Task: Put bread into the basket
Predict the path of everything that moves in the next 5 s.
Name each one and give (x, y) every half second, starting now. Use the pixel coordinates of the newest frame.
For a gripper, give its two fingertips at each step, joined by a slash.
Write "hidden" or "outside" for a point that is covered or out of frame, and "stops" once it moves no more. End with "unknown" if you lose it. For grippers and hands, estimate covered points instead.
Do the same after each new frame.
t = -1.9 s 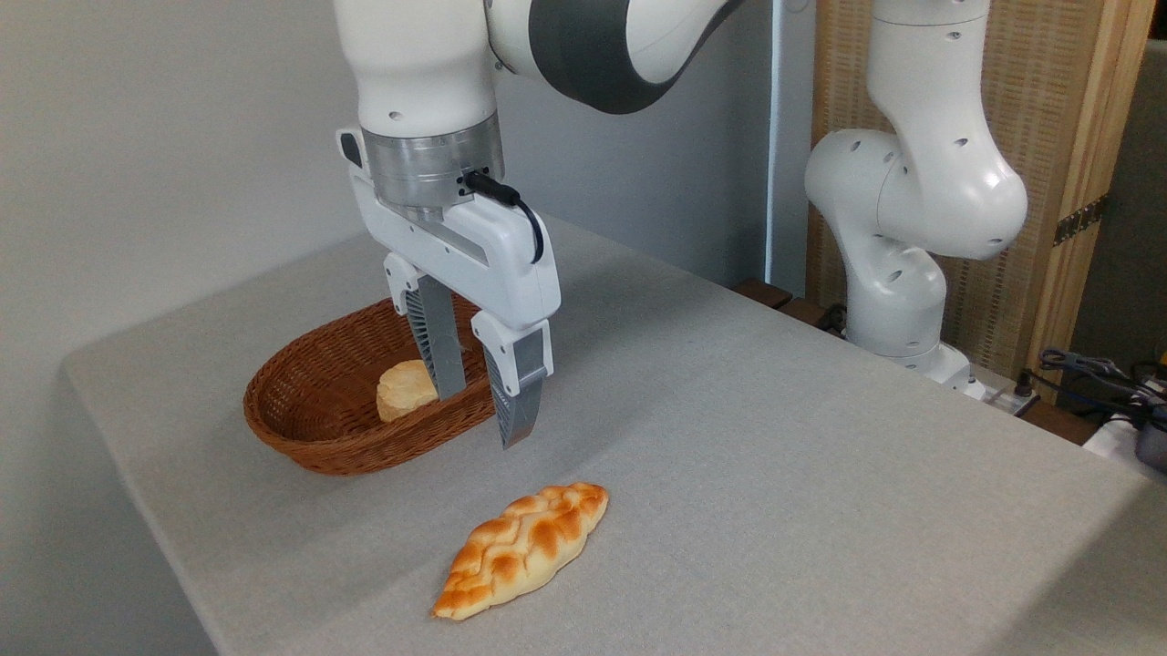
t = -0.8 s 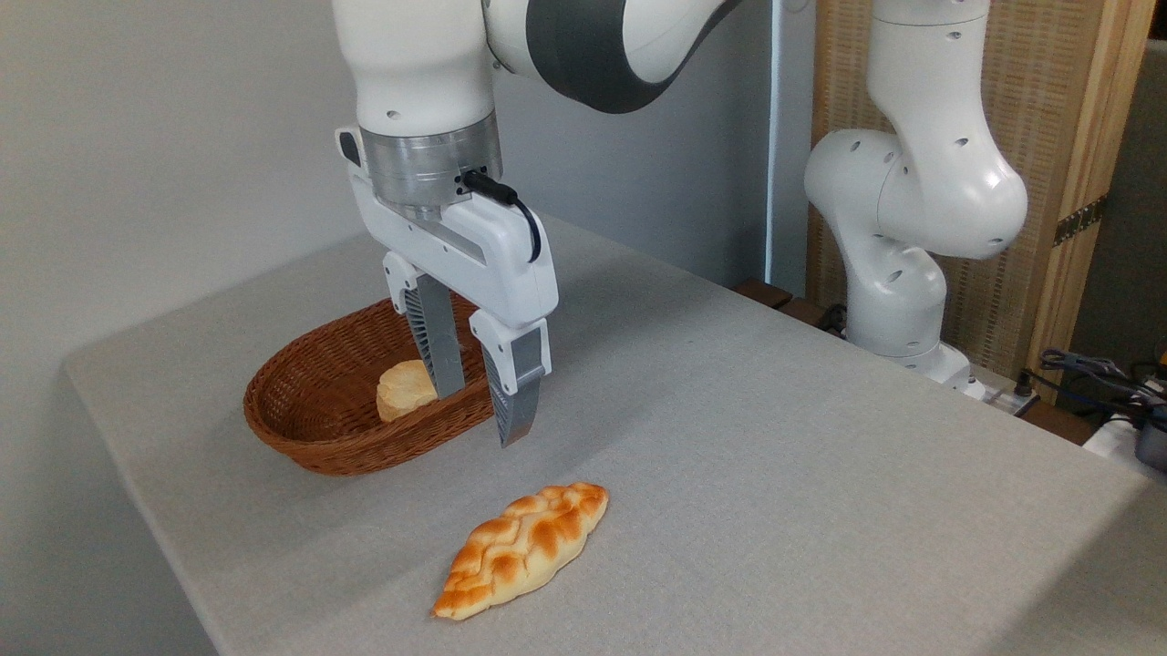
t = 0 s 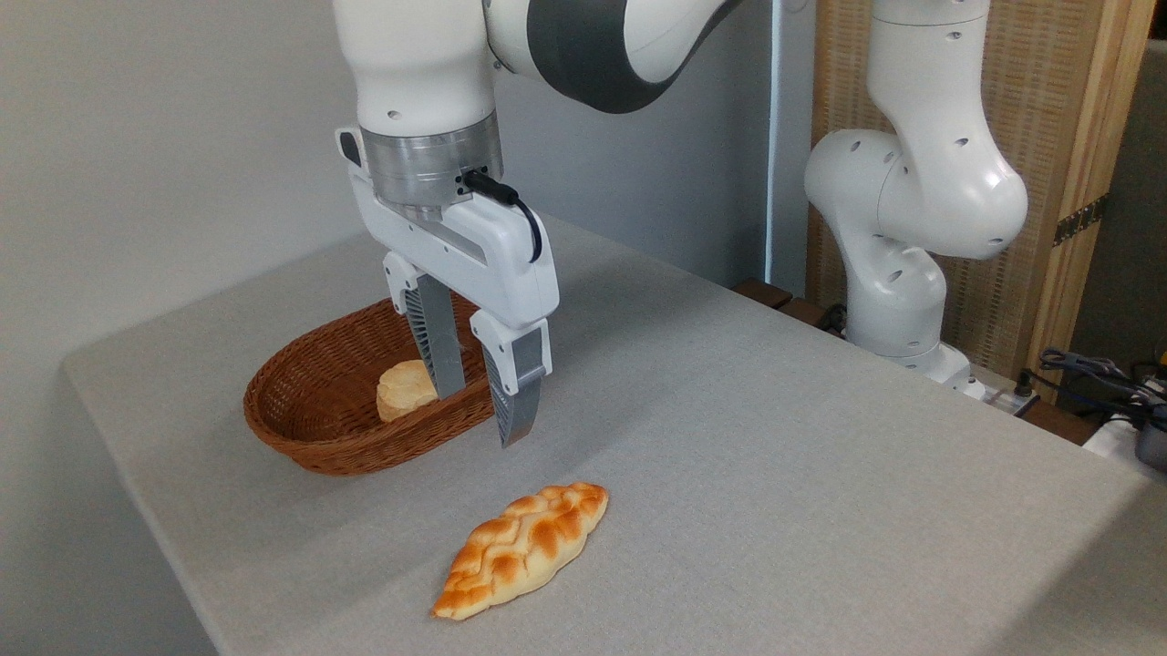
robot gripper: (452, 394)/(514, 441) (452, 394)/(514, 441) (452, 394)/(514, 441) (456, 401)/(518, 448) (459, 409)/(521, 456) (458, 422)/(520, 470) (466, 432)/(528, 483) (469, 434)/(531, 485) (462, 429)/(524, 480) (437, 412)/(497, 463) (433, 414)/(494, 465)

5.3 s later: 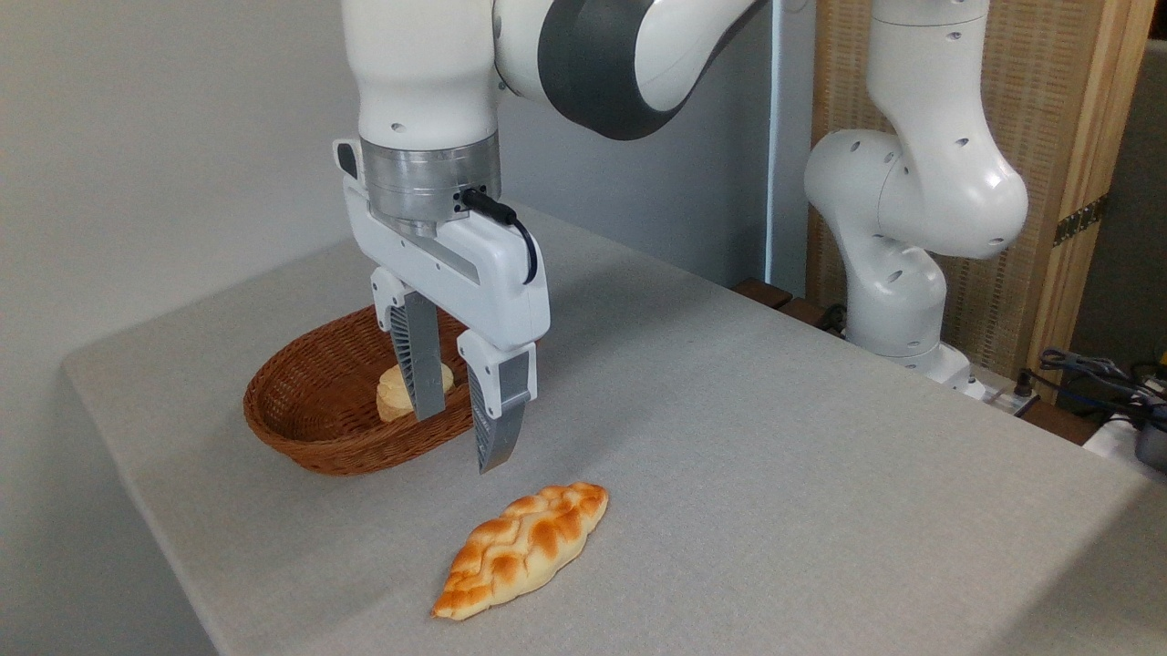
braided golden bread loaf: (522, 550) (522, 550) (522, 550) (522, 550) (522, 550) (518, 547) (514, 543) (508, 536) (480, 495) (416, 403) (352, 312)
robot gripper: (430, 415)/(492, 466) (430, 415)/(492, 466) (430, 415)/(492, 466) (438, 414)/(501, 465) (460, 456)/(521, 510) (488, 498)/(544, 552) (500, 520)/(551, 571) (492, 518)/(535, 557) (468, 483)/(500, 511) (407, 392)/(436, 419) (346, 301)/(372, 326)

